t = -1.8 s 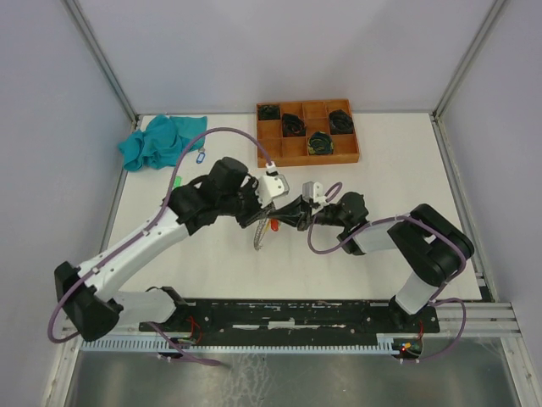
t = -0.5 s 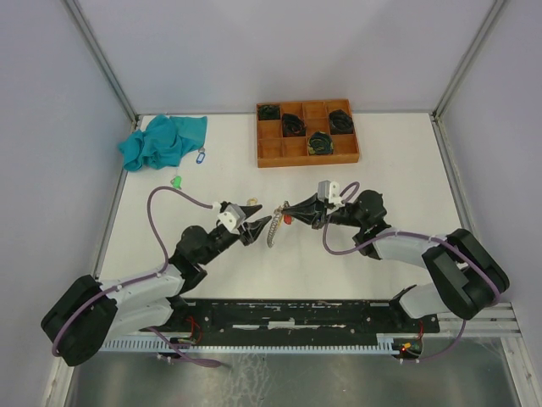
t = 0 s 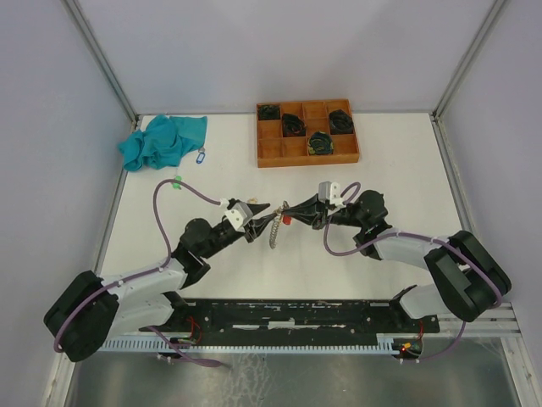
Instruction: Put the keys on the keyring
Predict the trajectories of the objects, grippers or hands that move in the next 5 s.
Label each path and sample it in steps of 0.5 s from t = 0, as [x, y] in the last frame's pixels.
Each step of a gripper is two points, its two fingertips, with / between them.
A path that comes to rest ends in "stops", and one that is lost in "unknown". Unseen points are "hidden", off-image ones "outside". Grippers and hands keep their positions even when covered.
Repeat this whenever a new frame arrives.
large keyring with keys and tags: [278, 224] [279, 226] [279, 227] [290, 236] [287, 234] [284, 230] [283, 227] [282, 229] [279, 228] [275, 229] [277, 232]
robot's left gripper: [270, 204]/[276, 212] [274, 209]/[278, 215] [280, 214]/[280, 214] [283, 219]/[283, 219] [274, 211]/[278, 218] [275, 213]/[278, 217] [277, 214]/[280, 218] [279, 218]/[279, 218] [281, 214]/[281, 214] [272, 214]/[272, 214] [270, 221]/[270, 221]
robot's right gripper: [282, 211]/[282, 211] [282, 213]/[282, 213] [282, 211]/[282, 211] [282, 210]/[282, 210] [282, 209]/[282, 209] [281, 211]/[281, 211] [281, 215]/[281, 215] [282, 218]/[282, 218] [288, 221]/[288, 213] [290, 224]/[290, 213] [281, 215]/[281, 205]

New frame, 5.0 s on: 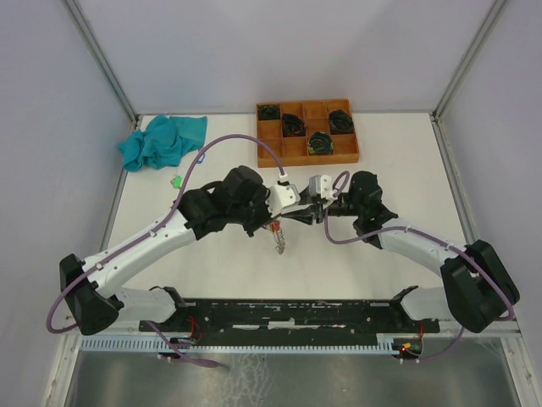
robot's left gripper: [270, 222]/[270, 222] [271, 221]/[271, 221] [271, 222]/[271, 222] [270, 223]/[270, 223] [270, 222]/[270, 222] [272, 221]/[272, 221] [272, 221]/[272, 221] [272, 220]/[272, 220] [274, 222]/[274, 222] [274, 222]/[274, 222] [262, 211]/[268, 220]
robot's right gripper: [282, 215]/[282, 204] [279, 219]/[279, 210] [278, 221]/[277, 213] [275, 220]/[275, 216] [277, 218]/[277, 212] [278, 215]/[278, 210] [278, 217]/[278, 211] [281, 221]/[281, 215] [277, 222]/[277, 217] stops

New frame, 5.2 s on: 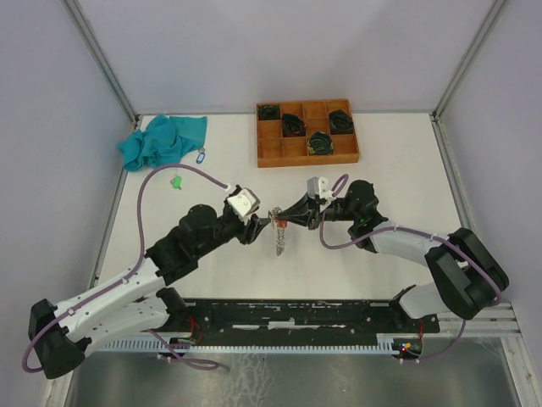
robot's left gripper: [259, 207]/[270, 218] [259, 211]/[268, 220] [268, 216]/[273, 224] [275, 224]/[275, 224] [279, 226]/[279, 226] [276, 220]/[278, 224] [274, 218]/[277, 224] [277, 217]/[279, 222] [281, 222]/[281, 222] [277, 222]/[277, 222] [268, 222]/[268, 222]
robot's right gripper: [277, 216]/[277, 216] [278, 216]/[278, 216] [279, 220]/[279, 220] [280, 223]/[280, 223] [279, 221]/[279, 221] [278, 218]/[278, 218] [279, 219]/[279, 219] [279, 219]/[279, 219] [279, 220]/[279, 220] [284, 226]/[283, 220] [284, 222]/[283, 212]

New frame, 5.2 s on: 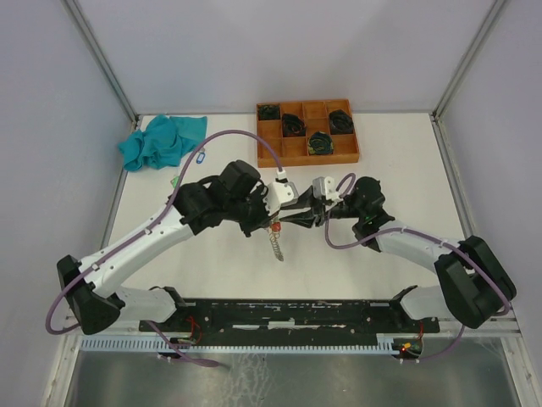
large keyring with keys and tags: [275, 237] [278, 235] [280, 238] [279, 241] [279, 238] [279, 236] [279, 235] [279, 236] [288, 235] [284, 226] [284, 228]
robot's left gripper: [268, 225]/[268, 225] [269, 225]/[269, 225] [272, 228]/[272, 228] [273, 230]/[273, 230] [261, 216]/[266, 226] [265, 219]/[271, 228] [271, 222]/[273, 225] [275, 226]/[275, 226] [280, 220]/[280, 220] [275, 218]/[278, 222] [266, 215]/[271, 223]
robot's right gripper: [280, 218]/[279, 209] [279, 223]/[278, 214] [276, 230]/[275, 224] [275, 227]/[275, 227] [275, 223]/[275, 223] [275, 222]/[275, 222] [275, 222]/[275, 222] [277, 221]/[277, 221] [275, 215]/[275, 215] stops

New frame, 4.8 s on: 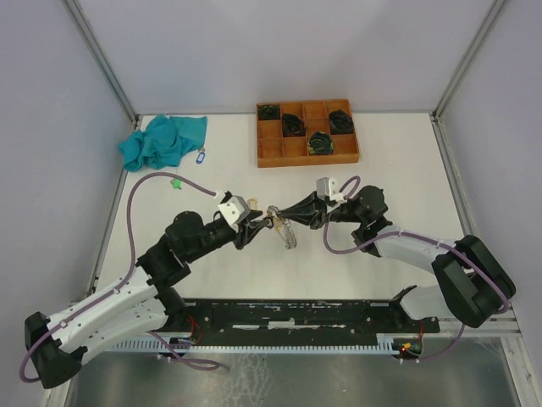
large keyring with keys and tags: [283, 227] [285, 229] [279, 233] [281, 234] [281, 237] [278, 240] [276, 239] [279, 237] [281, 237] [282, 235] [282, 228]
robot's left gripper: [263, 213]/[269, 220] [270, 214]/[273, 222] [276, 220]/[278, 227] [277, 220]/[279, 225] [278, 225]/[278, 225] [276, 226]/[276, 226] [275, 226]/[275, 226] [274, 223]/[274, 223] [277, 226]/[277, 226] [272, 218]/[275, 226] [265, 212]/[271, 220]
robot's right gripper: [278, 213]/[278, 213] [278, 216]/[278, 216] [278, 218]/[278, 218] [278, 221]/[278, 221] [278, 223]/[278, 223] [280, 230]/[279, 227] [282, 234]/[280, 228] [278, 227]/[277, 220] [278, 225]/[278, 224] [279, 223]/[279, 223] [282, 210]/[282, 210]

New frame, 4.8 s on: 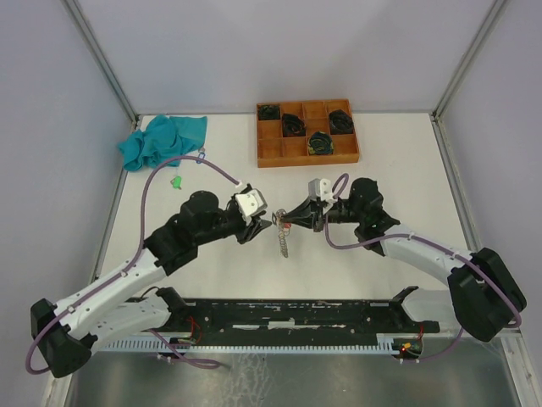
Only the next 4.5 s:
large keyring with keys and tags: [282, 232] [283, 223] [283, 219] [288, 218] [294, 219] [300, 223] [288, 230] [281, 235] stops
robot's left gripper: [266, 213]/[271, 222] [263, 206]/[270, 214] [268, 200]/[276, 209] [275, 203]/[282, 211] [279, 208]/[284, 215] [242, 201]/[254, 207] [204, 193]/[222, 200] [198, 197]/[216, 204] [186, 193]/[212, 201] [163, 193]/[196, 193]
robot's right gripper: [281, 218]/[281, 218] [283, 203]/[283, 203] [282, 202]/[282, 202] [282, 203]/[282, 203] [282, 208]/[282, 208] [300, 214]/[300, 214] [305, 221]/[305, 221] [305, 226]/[308, 221] [312, 220]/[334, 208] [344, 199]/[376, 193]

